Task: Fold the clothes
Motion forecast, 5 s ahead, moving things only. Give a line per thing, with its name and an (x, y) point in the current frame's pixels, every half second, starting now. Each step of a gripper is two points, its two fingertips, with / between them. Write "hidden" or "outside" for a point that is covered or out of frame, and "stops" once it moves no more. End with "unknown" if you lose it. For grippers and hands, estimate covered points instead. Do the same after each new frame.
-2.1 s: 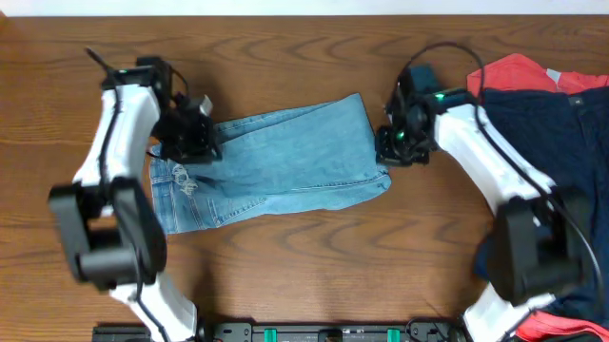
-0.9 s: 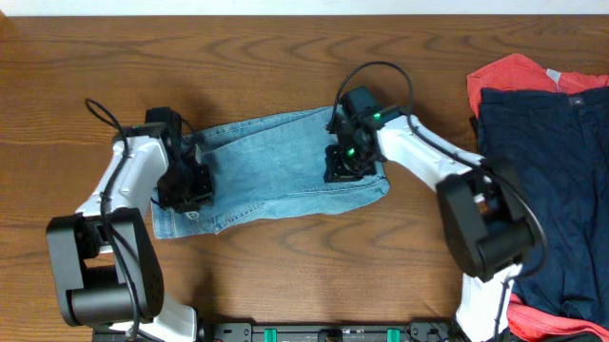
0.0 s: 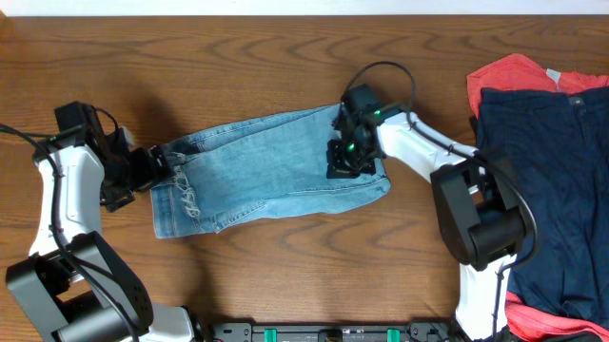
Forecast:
light blue denim shorts: (269, 171) (306, 160) (306, 160) (307, 163) (290, 178) (269, 169) (262, 181) (264, 207) (282, 205) (300, 204) (310, 205)
robot's left gripper: (134, 196)/(172, 173) (162, 197)/(197, 179) (199, 203)/(230, 189) (228, 189)/(230, 188) (190, 195)/(192, 194) (186, 180)/(188, 179) (184, 183)/(186, 182) (210, 162)/(213, 161) (248, 164)/(250, 164) (266, 168)/(268, 168) (311, 183)/(335, 189)
robot's right gripper: (330, 176)/(330, 176) (368, 157)/(368, 157) (368, 158)/(368, 158) (368, 158)/(368, 158) (382, 171)/(382, 171) (304, 164)/(304, 164) (250, 207)/(250, 207) (246, 235)/(254, 231) (335, 188)/(343, 188) (356, 195)/(356, 195) (355, 195)/(356, 195)

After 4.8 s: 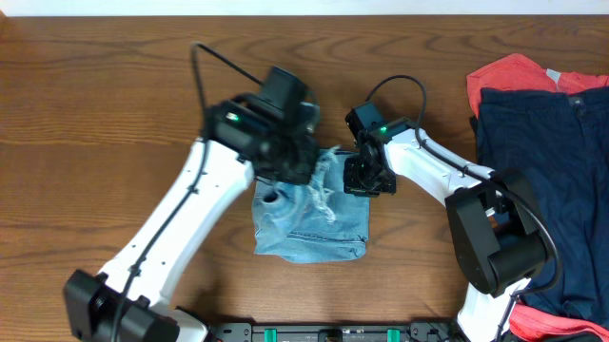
light blue denim shorts: (310, 203) (312, 205) (322, 200) (324, 199) (325, 199) (329, 202) (330, 203) (330, 206) (330, 209) (333, 202) (336, 196)
robot's left gripper: (301, 171)/(304, 171) (306, 192)/(335, 198) (279, 164)/(324, 168) (286, 176)/(294, 177) (270, 241)/(279, 242) (291, 207)/(302, 208) (301, 184)/(309, 185) (279, 194)/(304, 195) (284, 209)/(306, 210) (286, 232)/(296, 232) (260, 160)/(273, 159)
robot's right gripper: (356, 195)/(356, 195) (354, 196)/(360, 197) (387, 162)/(407, 165) (366, 164)/(371, 163) (362, 233)/(362, 233) (366, 212)/(367, 212) (359, 158)/(359, 158) (363, 182)/(363, 182) (363, 209)/(366, 209) (360, 255)/(360, 255) (322, 203)/(330, 202)

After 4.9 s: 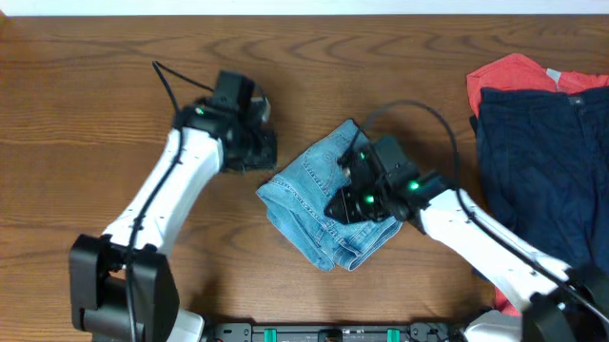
light blue denim shorts: (336, 196) (338, 195) (342, 192) (345, 190) (339, 182) (320, 162) (301, 142) (204, 125) (136, 119) (135, 123) (134, 124)
robot's left gripper: (264, 161)/(277, 160) (269, 208)/(290, 208) (272, 186)/(282, 184) (269, 208)/(302, 193) (297, 212)/(322, 195) (319, 206)/(321, 203) (300, 176)/(301, 174) (144, 103)/(145, 101) (131, 146)/(127, 116) (147, 199)/(142, 164) (106, 201)/(125, 165)
robot's right gripper: (325, 216)/(331, 215) (359, 187)/(371, 186) (378, 201)/(378, 201) (378, 200)/(378, 200) (377, 200)/(378, 200) (377, 201)/(377, 201) (376, 188)/(378, 188) (386, 177)/(387, 177) (385, 181)/(386, 181) stops

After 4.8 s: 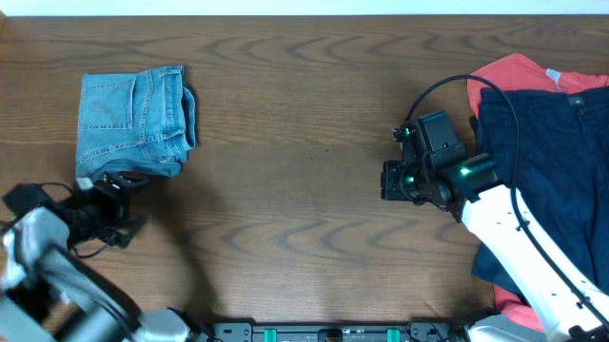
robot's left gripper: (140, 218)/(146, 180) (125, 151)/(169, 142) (179, 163)/(237, 186) (173, 177)/(231, 196) (173, 177)/(231, 196) (172, 177)/(230, 196) (172, 177)/(230, 196) (172, 177)/(230, 196) (172, 177)/(230, 196) (165, 184)/(225, 203) (122, 232)/(192, 240)
robot's right gripper: (383, 182)/(384, 182) (385, 174)/(389, 173) (399, 169)/(458, 144) (401, 189)/(459, 164) (411, 211)/(468, 188) (460, 193)/(521, 189) (443, 191)/(495, 188) stops

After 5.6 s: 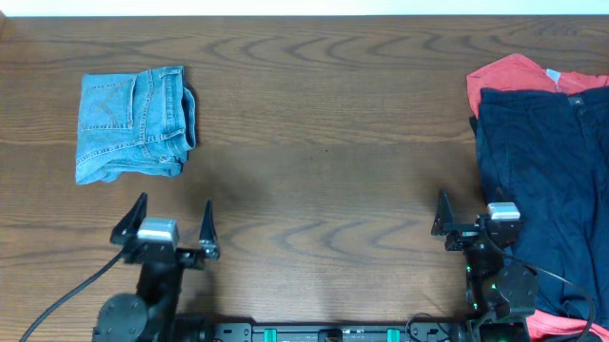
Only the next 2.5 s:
robot's left gripper: (146, 198)/(206, 203) (166, 187)/(219, 192) (170, 189)/(222, 194) stops

